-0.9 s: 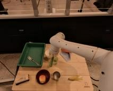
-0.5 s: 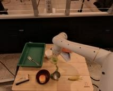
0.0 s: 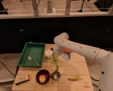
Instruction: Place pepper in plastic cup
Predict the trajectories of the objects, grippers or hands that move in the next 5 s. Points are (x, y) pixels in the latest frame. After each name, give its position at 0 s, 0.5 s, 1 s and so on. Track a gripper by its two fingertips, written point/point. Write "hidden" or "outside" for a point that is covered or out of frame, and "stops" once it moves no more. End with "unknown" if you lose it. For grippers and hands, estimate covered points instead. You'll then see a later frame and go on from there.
robot's right gripper: (56, 58)/(55, 57) (57, 58)/(55, 57) (60, 59)/(52, 55) (61, 59)/(51, 54) stops

